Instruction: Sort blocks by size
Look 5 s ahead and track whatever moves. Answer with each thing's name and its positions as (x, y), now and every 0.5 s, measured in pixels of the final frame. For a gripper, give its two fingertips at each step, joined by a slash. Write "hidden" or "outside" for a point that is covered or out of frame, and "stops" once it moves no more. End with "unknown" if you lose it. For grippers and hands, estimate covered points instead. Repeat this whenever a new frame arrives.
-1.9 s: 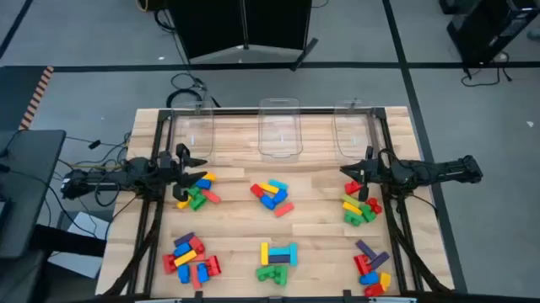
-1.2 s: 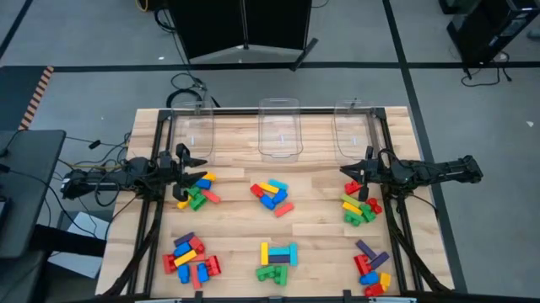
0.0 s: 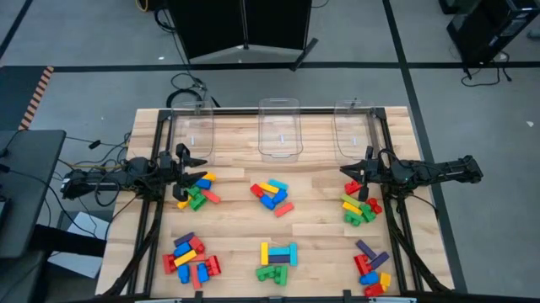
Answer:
robot's right gripper: (339, 170)/(340, 168) (339, 170)/(340, 168) (339, 169)/(340, 167) (349, 151)/(350, 146) (324, 149)/(330, 136) (328, 175)/(335, 164) (354, 202)/(360, 192) (352, 220)/(358, 210) (351, 222)/(356, 211) (350, 229)/(354, 220) (351, 228)/(355, 219)

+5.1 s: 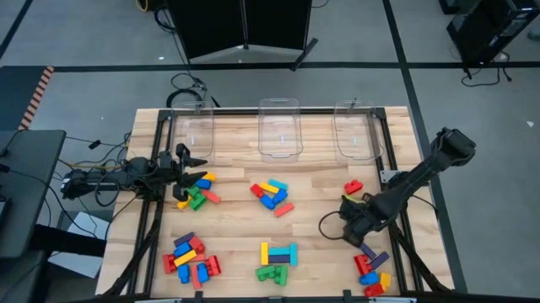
green notched block: hidden (349, 206) (340, 171) (345, 125) hidden (349, 133) stops
robot's right gripper: (351, 228)/(355, 219) (346, 214)/(351, 207) (334, 176)/(341, 170) (340, 132)/(349, 129) (344, 137)/(352, 134) (342, 135)/(351, 133) (341, 135)/(352, 132) (346, 124)/(357, 121) (354, 132)/(360, 131) (327, 158)/(327, 157) (320, 168)/(320, 168)

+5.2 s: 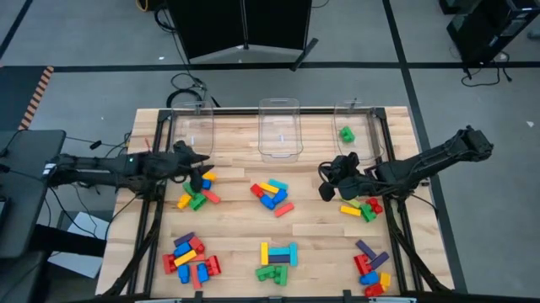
robot's left gripper: (210, 158)/(214, 166) (209, 170)/(215, 176) (210, 204)/(217, 210) (202, 226)/(210, 233) (199, 229)/(207, 236) (195, 227)/(208, 239) (193, 231)/(205, 245) (188, 237)/(200, 252) (189, 238)/(198, 250) (188, 236)/(198, 249) (195, 235)/(204, 247)
robot's right gripper: (319, 169)/(320, 168) (320, 169)/(320, 168) (319, 171)/(320, 170) (319, 174)/(319, 173) (319, 176)/(319, 175) (319, 176)/(319, 175) (319, 176)/(320, 175) (319, 176)/(319, 175) (319, 176)/(319, 175) (319, 176)/(320, 175) (321, 185)/(321, 184)

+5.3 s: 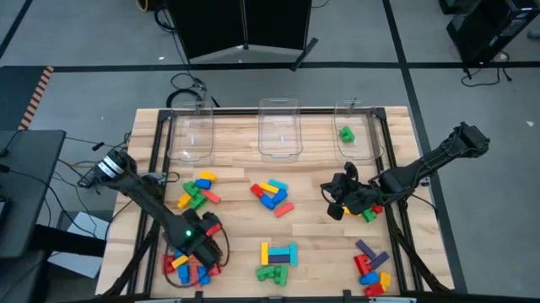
robot's left gripper: (204, 228)/(212, 241) (206, 188)/(216, 201) (192, 143)/(204, 153) (186, 125)/(198, 132) (186, 129)/(199, 134) (184, 130)/(198, 136) (185, 129)/(198, 135) (186, 128)/(200, 133) (188, 126)/(201, 131) (191, 118)/(204, 125) (207, 121)/(217, 131)
robot's right gripper: (321, 187)/(321, 186) (321, 187)/(321, 186) (321, 187)/(321, 186) (320, 184)/(321, 183) (320, 184)/(321, 183) (320, 184)/(321, 183) (320, 184)/(321, 183) (320, 184)/(321, 183) (320, 183)/(321, 182) (318, 172)/(319, 171) (308, 154)/(308, 153)

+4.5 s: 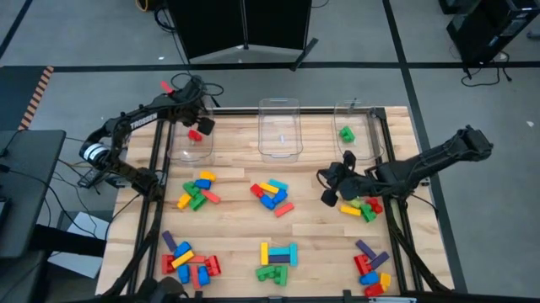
salmon red bar block: (284, 210) (284, 210) (284, 210) (284, 210) (284, 210) (284, 210) (284, 210) (284, 210) hidden (283, 203) (286, 184)
robot's left gripper: (191, 118)/(204, 125) (207, 121)/(217, 131) (218, 145)/(228, 154) (222, 164)/(230, 177) (219, 174)/(223, 190) (216, 190)/(219, 207) (208, 195)/(209, 211) (211, 196)/(212, 213) (216, 199)/(216, 215) (214, 194)/(215, 211) (209, 190)/(209, 207)
robot's right gripper: (318, 172)/(319, 171) (308, 154)/(308, 153) (304, 141)/(305, 139) (310, 147)/(313, 142) (301, 185)/(304, 171) (297, 209)/(298, 194) (291, 213)/(290, 201) (291, 214)/(289, 203) (289, 210)/(288, 204) (290, 207)/(290, 201) (293, 190)/(294, 184)

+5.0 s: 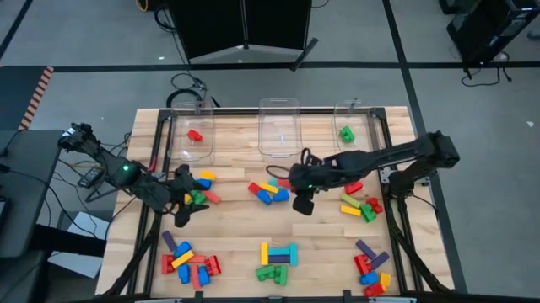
salmon red bar block: (286, 184) (287, 148) (286, 118) (277, 122) (277, 134) (278, 140) stops
robot's left gripper: (209, 190)/(209, 207) (208, 189)/(209, 206) (208, 182)/(212, 199) (215, 184)/(217, 201) (217, 184)/(218, 201) (216, 177)/(219, 193) (214, 176)/(217, 190) (217, 178)/(219, 192) (234, 190)/(240, 201) (260, 203)/(268, 209) (260, 229)/(269, 231)
robot's right gripper: (293, 190)/(294, 184) (293, 160)/(296, 154) (290, 122)/(293, 117) (279, 130)/(281, 125) (282, 141)/(285, 136) (281, 136)/(287, 127) (295, 136)/(300, 129) (315, 171)/(319, 165) (323, 171)/(326, 165) (332, 175)/(335, 168) (336, 174)/(338, 166)

